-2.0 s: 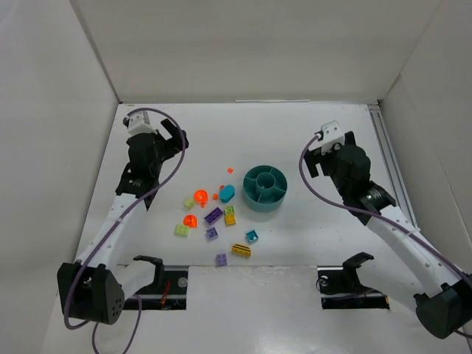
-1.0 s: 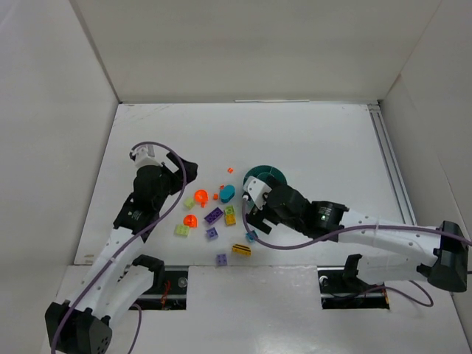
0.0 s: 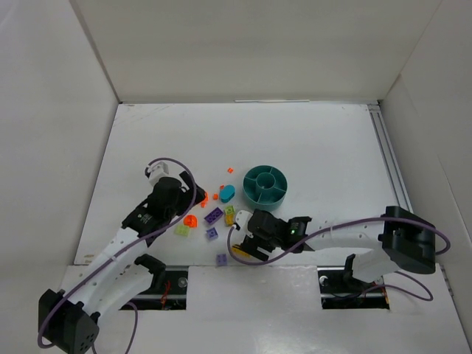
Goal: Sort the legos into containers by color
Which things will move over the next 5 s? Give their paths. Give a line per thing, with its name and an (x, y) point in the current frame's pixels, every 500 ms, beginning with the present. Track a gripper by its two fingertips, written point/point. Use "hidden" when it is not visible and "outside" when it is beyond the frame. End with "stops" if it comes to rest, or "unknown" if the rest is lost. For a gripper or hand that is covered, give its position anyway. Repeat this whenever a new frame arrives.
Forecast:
teal oval brick: (227, 193) (227, 193) (227, 193) (227, 193) (227, 193) (227, 193) hidden hidden hidden (226, 193) (229, 182)
robot's left gripper: (180, 204)/(203, 190) (181, 204)/(203, 191) (181, 204)/(204, 191) (184, 202)/(206, 190) (191, 197)/(214, 188) (202, 194)/(227, 189) (208, 193)/(233, 192) (217, 188)/(236, 193) (223, 186)/(235, 190) (224, 186)/(234, 189) (222, 172)/(232, 174)
robot's right gripper: (254, 250)/(263, 228) (243, 244)/(249, 227) (244, 245)/(252, 230) (255, 242)/(260, 232) (266, 183)/(274, 174) (260, 176)/(268, 166) (257, 181)/(268, 165) (285, 165)/(301, 151) (294, 171)/(310, 158) (301, 174)/(318, 163) (304, 175)/(321, 164)

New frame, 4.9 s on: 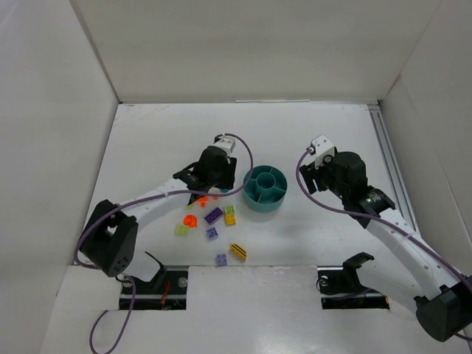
teal oval brick: (226, 186) (249, 165) (270, 171) (269, 175) hidden (265, 181) stops
robot's left gripper: (223, 176)/(233, 178) (242, 158)/(252, 162) (267, 164)/(277, 169) (266, 167)/(275, 172) (257, 164)/(278, 175) (214, 165)/(241, 161) (184, 193)/(207, 180) (182, 196)/(205, 183) stops
robot's right gripper: (303, 175)/(321, 163) (307, 175)/(325, 165) (314, 176)/(334, 166) (316, 176)/(335, 167) (315, 179)/(335, 169) (273, 206)/(284, 186) (238, 246)/(240, 226) (231, 251)/(232, 232) (235, 253)/(237, 236) (239, 252)/(242, 239) (238, 234)/(240, 227)

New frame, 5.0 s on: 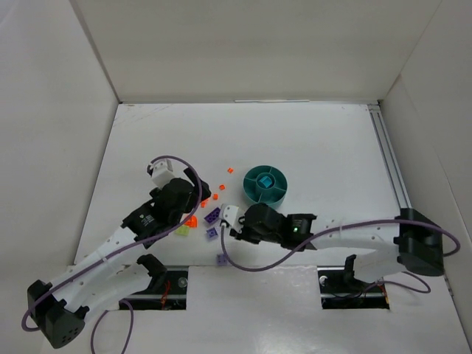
robot's left gripper: (182, 197)/(206, 184) (183, 190)/(207, 178) (184, 188)/(208, 176) (184, 188)/(209, 177) (186, 188)/(211, 177) (217, 206)/(242, 203) (225, 221)/(245, 217) (226, 221)/(239, 217) (229, 211)/(237, 209) (244, 180)/(252, 179) (247, 181)/(257, 180)
robot's right gripper: (238, 230)/(240, 223) (246, 184)/(249, 178) (243, 184)/(246, 177) (244, 181)/(249, 175) (243, 185)/(253, 173) (281, 167)/(303, 155) (300, 176)/(322, 166) (306, 175)/(329, 166) (307, 176)/(330, 168) (310, 175)/(333, 167) (311, 176)/(334, 168)

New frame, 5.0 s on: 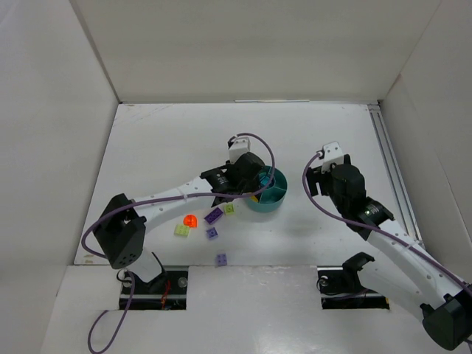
robot's left gripper: (247, 181)/(256, 180) (240, 183)/(262, 180) (190, 200)/(215, 186) (185, 206)/(208, 192) (186, 206)/(209, 191) (185, 206)/(209, 191) (185, 206)/(208, 191) (188, 203)/(213, 190) (189, 201)/(215, 190) (191, 202)/(216, 191) (196, 204)/(222, 196)
robot's right gripper: (311, 176)/(334, 168) (311, 176)/(335, 168) (256, 215)/(265, 193) (229, 266)/(223, 243) (222, 268)/(217, 249) (219, 265)/(216, 252) (219, 258)/(217, 249) (256, 191)/(260, 182) (268, 192)/(273, 184) (270, 198)/(278, 185) (269, 196)/(283, 177)

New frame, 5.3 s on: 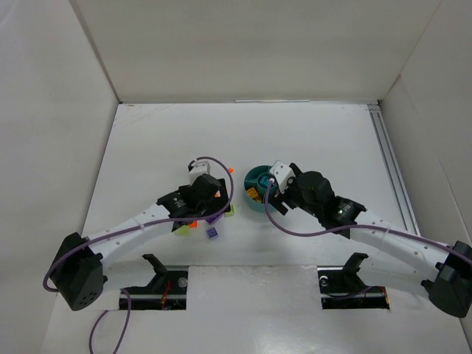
long dark purple brick: (214, 215) (214, 215) hidden hidden hidden hidden hidden hidden (296, 226) (311, 244) (327, 263)
robot's left gripper: (201, 207)/(227, 203) (208, 208)/(233, 210) (214, 214)/(232, 216) (221, 219)/(229, 219) (234, 208)/(242, 209) (262, 187)/(270, 190) (272, 183)/(282, 185) (278, 191)/(286, 197) (278, 187)/(286, 194) (275, 185)/(287, 196) (258, 175)/(284, 191)
robot's right gripper: (271, 196)/(285, 177) (271, 200)/(282, 181) (271, 200)/(282, 182) (271, 200)/(282, 182) (294, 184)/(313, 171) (316, 181)/(339, 173) (317, 182)/(340, 174) (316, 183)/(338, 175) (316, 184)/(338, 175) (312, 189)/(333, 179) (309, 229)/(329, 218)

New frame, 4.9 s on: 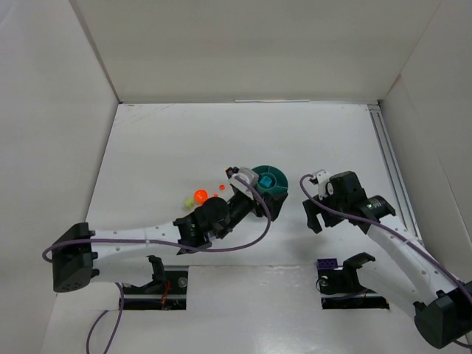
long dark purple brick: (327, 263) (327, 263) (327, 263) (327, 263) hidden (290, 219) (290, 219) (290, 219) hidden hidden hidden
robot's left gripper: (261, 175)/(287, 192) (238, 196)/(264, 206) (225, 201)/(250, 208) (220, 205)/(244, 211) (219, 207)/(243, 213) stops
robot's right gripper: (308, 224)/(326, 213) (307, 256)/(331, 249) (301, 259)/(327, 261) (295, 259)/(321, 263) (270, 231)/(293, 228) (263, 210)/(285, 201) (277, 223)/(297, 211) (277, 228)/(292, 215) (278, 230)/(285, 224) (275, 234)/(285, 223) (272, 227)/(277, 221)

